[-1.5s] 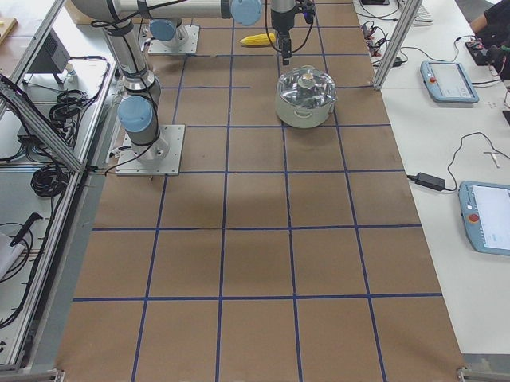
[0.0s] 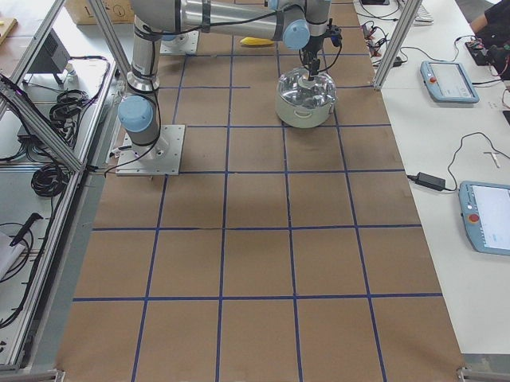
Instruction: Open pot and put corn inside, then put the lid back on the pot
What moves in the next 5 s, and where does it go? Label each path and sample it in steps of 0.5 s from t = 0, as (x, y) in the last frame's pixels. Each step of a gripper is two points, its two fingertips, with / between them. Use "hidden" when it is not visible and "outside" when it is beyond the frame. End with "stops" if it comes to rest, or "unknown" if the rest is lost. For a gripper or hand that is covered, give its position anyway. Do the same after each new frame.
glass pot lid: (307, 87) (307, 87) (307, 87) (306, 84) (305, 82) (304, 79) (291, 76) (279, 72) (267, 69) (264, 72) (260, 75)
yellow corn cob: (258, 40) (258, 40) (258, 40) (259, 36) (260, 33) (261, 30) (276, 38) (291, 47) (305, 56) (306, 74) (307, 92)
robot's left gripper: outside/(265, 9) (262, 15)/(263, 25) (262, 29)/(263, 38) (261, 38)/(262, 46) (264, 37)/(264, 41) (268, 29)/(269, 33) (275, 24)/(275, 27) (288, 34)/(289, 37) (310, 56)/(311, 59) (319, 73)/(320, 76) (313, 70)/(315, 79)
robot's right gripper: (305, 67)/(310, 81) (303, 69)/(308, 83) (304, 72)/(309, 85) (305, 76)/(309, 85) (306, 76)/(308, 84) (304, 65)/(307, 73) (292, 46)/(295, 54) (279, 48)/(281, 56) (268, 54)/(270, 63) (261, 61)/(262, 70) (260, 62)/(262, 70)

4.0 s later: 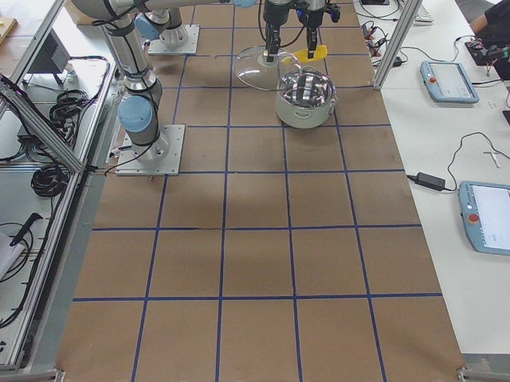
glass pot lid: (267, 68) (264, 72) (260, 75) (267, 73) (283, 72) (299, 77) (307, 80) (306, 82) (306, 84) stops
yellow corn cob: (305, 55) (306, 73) (307, 92) (308, 100) stops
robot's left gripper: (310, 55)/(310, 58) (319, 73)/(320, 76) (313, 71)/(315, 80) (306, 44)/(307, 56) (283, 10)/(283, 22) outside outside stops
robot's right gripper: (268, 54)/(270, 62) (261, 61)/(262, 69) (260, 62)/(262, 70) (265, 60)/(266, 68) (288, 52)/(290, 60) (306, 60)/(309, 68) (307, 72)/(310, 80) stops

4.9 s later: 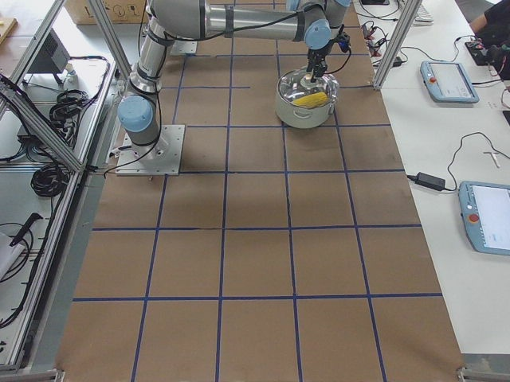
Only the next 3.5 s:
robot's right gripper: (308, 73)/(312, 82) (308, 71)/(313, 84) (305, 74)/(309, 84) (304, 74)/(307, 82) (307, 75)/(311, 86) (308, 73)/(312, 84) (303, 48)/(308, 60) (288, 40)/(292, 54)

